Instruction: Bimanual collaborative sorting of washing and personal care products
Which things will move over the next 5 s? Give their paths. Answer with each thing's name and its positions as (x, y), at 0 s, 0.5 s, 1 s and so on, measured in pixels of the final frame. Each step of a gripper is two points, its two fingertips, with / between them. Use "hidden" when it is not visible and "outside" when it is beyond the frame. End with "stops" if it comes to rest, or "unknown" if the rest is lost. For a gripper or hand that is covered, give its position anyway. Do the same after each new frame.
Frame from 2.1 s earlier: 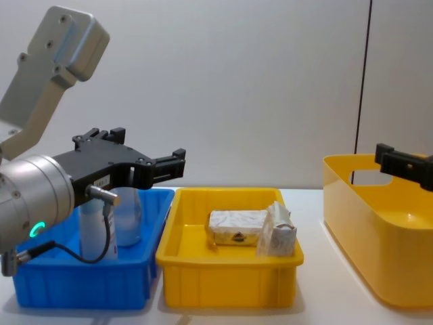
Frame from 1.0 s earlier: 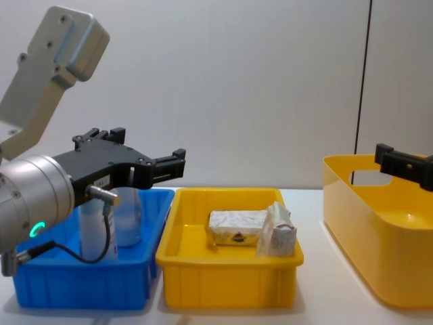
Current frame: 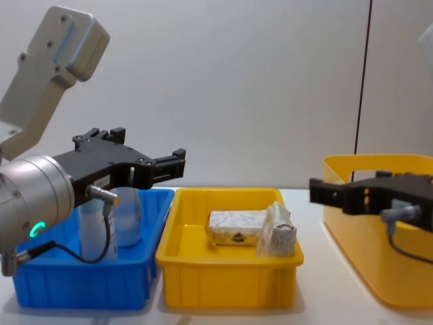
white plastic-wrapped packet: (277, 240) (277, 240) (277, 240) (277, 240) (276, 240) (264, 241) (265, 223) (266, 205) (294, 177) (341, 141) (383, 148)
right gripper: (313, 190)/(380, 179) (283, 209)/(345, 201) (262, 219)/(319, 212) (244, 229)/(298, 222) (234, 232)/(283, 225) (241, 232)/(257, 228) (243, 212)/(259, 209) (246, 193)/(260, 190) (275, 163)/(289, 160) (322, 127)/(336, 124) (364, 133)/(379, 131)

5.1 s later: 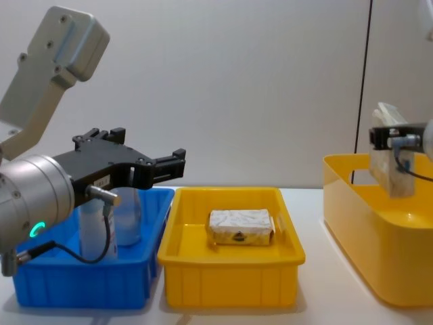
blue and white tube with red logo: (97, 215) (97, 215) (97, 215) (97, 215) (97, 215) (97, 215) (97, 215) (97, 215) (97, 215) (99, 208) (110, 169)
left gripper: (120, 136)/(181, 162) (120, 136)/(181, 162) (120, 136)/(181, 162) (116, 137)/(177, 163) (85, 139)/(148, 163) (66, 151)/(129, 173) (67, 170)/(126, 189) (72, 188)/(124, 203) (80, 198)/(118, 205) (98, 194)/(113, 196) (109, 153)/(123, 155)
right gripper: (372, 137)/(387, 134) (369, 136)/(403, 130) (365, 135)/(419, 126) (362, 131)/(427, 120) (358, 126)/(424, 114) stops

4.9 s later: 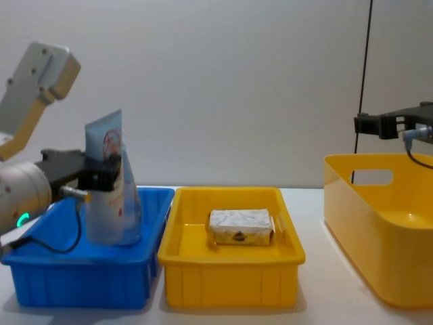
blue and white tube with red logo: (104, 179) (132, 128) (182, 104) (231, 81) (239, 79) (246, 77) (252, 76) stops
left gripper: (103, 163)/(118, 165) (132, 112)/(145, 115) (183, 87)/(196, 90) (233, 62)/(246, 65) (242, 60)/(254, 63) (250, 58)/(262, 61) (257, 57)/(268, 59) stops
right gripper: (357, 124)/(423, 112) (357, 124)/(423, 112) (357, 124)/(422, 112) (356, 125)/(421, 112) (331, 131)/(392, 113) (306, 137)/(362, 114) (282, 142)/(333, 114) (258, 143)/(306, 112) (242, 141)/(287, 109) (231, 137)/(274, 108) (227, 134)/(268, 108)

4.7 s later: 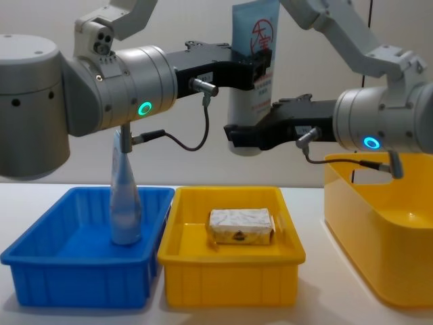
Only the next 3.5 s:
blue and white tube with red logo: (252, 76) (252, 78) (260, 78) (293, 81) (336, 91) (377, 126) (407, 181) (425, 214)
left gripper: (257, 56)/(269, 59) (258, 56)/(271, 58) (240, 50)/(284, 65) (234, 48)/(287, 68) stops
right gripper: (228, 135)/(270, 108) (226, 133)/(267, 108) (246, 122)/(266, 108) (282, 117)/(299, 109) (324, 123)/(344, 118) (365, 142)/(386, 138) (398, 164)/(416, 161) (417, 178)/(432, 175)

